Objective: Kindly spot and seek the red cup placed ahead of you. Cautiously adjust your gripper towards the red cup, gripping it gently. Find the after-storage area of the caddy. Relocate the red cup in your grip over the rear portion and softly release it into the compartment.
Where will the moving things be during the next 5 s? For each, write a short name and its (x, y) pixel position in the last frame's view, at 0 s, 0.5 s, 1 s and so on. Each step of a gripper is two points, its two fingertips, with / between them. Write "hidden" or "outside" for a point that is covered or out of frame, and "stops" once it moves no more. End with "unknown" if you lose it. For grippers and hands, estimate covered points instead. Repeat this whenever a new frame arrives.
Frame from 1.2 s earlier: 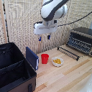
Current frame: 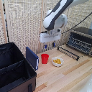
red cup: (45, 59) (45, 59) (45, 59) (45, 59) (45, 59) (46, 57) (47, 50) (48, 41) (46, 35) (37, 32) (27, 32)
white bowl of pasta: (58, 62) (58, 62) (58, 62) (58, 62) (60, 63) (61, 64) stops
gripper: (54, 45)/(47, 47) (54, 50)/(47, 52) (55, 55)/(48, 57) (55, 59)/(48, 60) (51, 59)/(48, 60) (49, 59)/(49, 59) (51, 50)/(50, 50) (52, 41)/(52, 41) (50, 36)/(50, 36) (42, 33)/(42, 33) (32, 33)/(32, 33)

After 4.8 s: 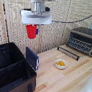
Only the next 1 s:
red cup: (31, 31) (20, 34) (10, 41)
gripper: (36, 33)/(36, 33) (25, 35)/(24, 35) (14, 42)/(14, 42)

